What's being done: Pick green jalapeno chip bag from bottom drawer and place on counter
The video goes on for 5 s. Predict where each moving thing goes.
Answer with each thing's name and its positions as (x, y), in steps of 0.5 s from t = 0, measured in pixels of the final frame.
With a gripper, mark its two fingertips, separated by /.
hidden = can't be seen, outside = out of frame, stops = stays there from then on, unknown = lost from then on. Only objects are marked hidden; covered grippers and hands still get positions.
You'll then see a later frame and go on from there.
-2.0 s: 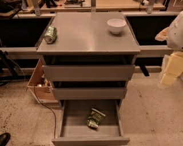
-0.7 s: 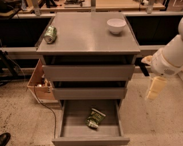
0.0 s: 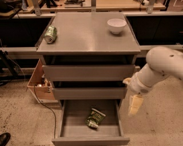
robot gripper: (123, 82)/(131, 115) (118, 88)/(128, 120) (116, 94)/(124, 124) (114, 99)/(121, 128) (113, 104)/(117, 131) (110, 108)/(113, 133) (106, 110)/(108, 134) (105, 110)/(107, 134) (104, 110)/(104, 132) (100, 109)/(99, 130) (98, 108)/(96, 129)

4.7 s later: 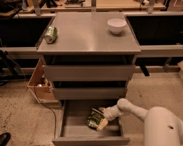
green jalapeno chip bag: (95, 118) (95, 118) (95, 118) (94, 118) (93, 119) (93, 121) (94, 122) (96, 122) (102, 121) (108, 119) (114, 117)
robot gripper: (99, 109)/(98, 130) (97, 108)/(95, 128) (96, 108)/(94, 127) (93, 109)/(92, 126) (91, 115)/(90, 122) (92, 117)/(91, 121) (93, 118)/(93, 121) (96, 118)/(96, 121) (101, 117)/(102, 119) (107, 115)/(108, 118) (114, 113)/(114, 115)

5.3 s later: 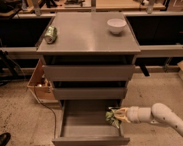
green jalapeno chip bag: (114, 117) (111, 117) (108, 116) (105, 113) (102, 111) (98, 103) (93, 84) (89, 60) (85, 36) (75, 23) (69, 17)
robot gripper: (114, 113)/(114, 115) (111, 112)/(111, 115) (107, 112)/(107, 115) (104, 109)/(103, 112) (100, 106)/(100, 110) (97, 99)/(96, 102) (91, 80)/(91, 84) (90, 56)/(89, 60) (85, 31)/(85, 36) (75, 17)/(75, 22) (68, 10)/(68, 16)

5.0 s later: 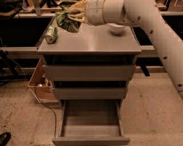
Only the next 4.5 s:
green jalapeno chip bag: (69, 17) (67, 17) (69, 19) (73, 22) (76, 29) (78, 35) (79, 37) (80, 38) stops
robot gripper: (68, 10)/(68, 16) (65, 11)/(65, 16) (67, 13)/(67, 18) (72, 17)/(72, 21) (74, 24)/(74, 28) (76, 30)/(76, 34) (77, 33)/(77, 37) (79, 19)/(80, 44) (85, 3)/(84, 44) (95, 1)/(92, 28)

